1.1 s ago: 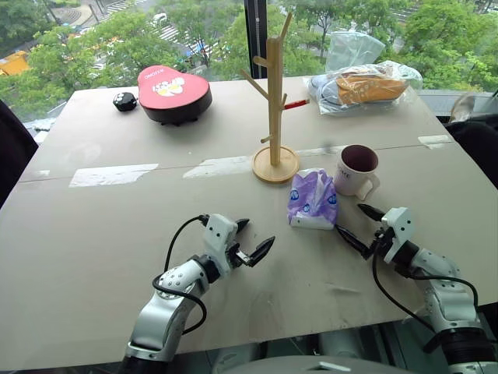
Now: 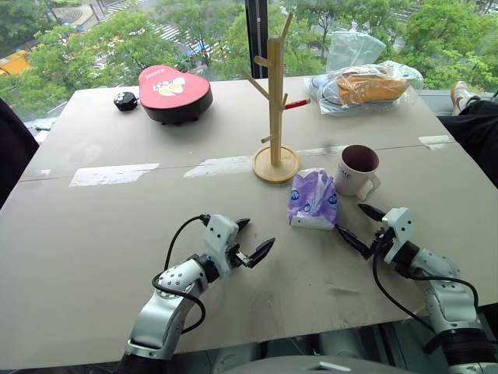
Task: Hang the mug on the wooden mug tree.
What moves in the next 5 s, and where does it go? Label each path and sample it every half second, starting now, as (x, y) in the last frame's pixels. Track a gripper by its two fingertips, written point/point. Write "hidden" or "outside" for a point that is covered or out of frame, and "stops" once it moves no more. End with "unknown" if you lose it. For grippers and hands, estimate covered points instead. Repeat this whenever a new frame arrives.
purple tissue pack: (313, 199) (317, 199) (317, 199) (319, 199) (354, 220) (431, 230) (475, 212) (478, 213) (472, 213) (470, 211) (466, 210)
pale pink mug: (357, 171) (366, 171) (366, 171) (366, 171) (366, 171) (366, 171) (366, 171) (366, 171) (364, 170) (362, 176) (346, 166)
left gripper: (250, 219)/(275, 238) (254, 218)/(276, 242) (247, 215)/(265, 245) (242, 211)/(261, 243) (264, 216)/(277, 255) (296, 220)/(299, 268) (300, 205)/(305, 251) (296, 181)/(311, 218) (291, 179)/(309, 215) (289, 177)/(308, 212) (277, 163)/(305, 192)
right gripper: (335, 225)/(357, 204) (331, 223)/(353, 199) (310, 217)/(328, 190) (315, 223)/(325, 210) (352, 242)/(359, 235) (428, 249)/(438, 240) (437, 220)/(455, 210) (367, 208)/(399, 199) (373, 195)/(400, 195) (375, 190)/(388, 189) (362, 161)/(368, 154)

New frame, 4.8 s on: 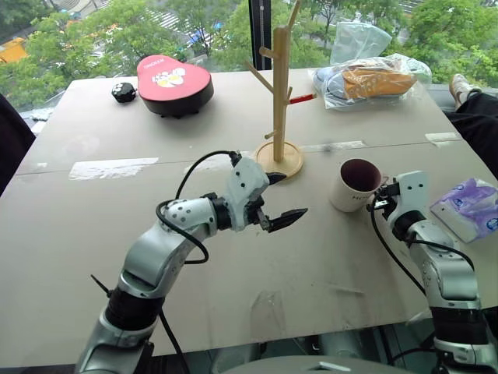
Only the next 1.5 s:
pale pink mug: (356, 185) (330, 137) (314, 120) (302, 127)
left gripper: (287, 175)/(308, 209) (262, 144)/(300, 167) (250, 135)/(293, 154) (248, 137)/(291, 155)
right gripper: (376, 191)/(384, 184) (340, 117)/(344, 109) (321, 91)/(323, 83) (319, 94)/(330, 56)

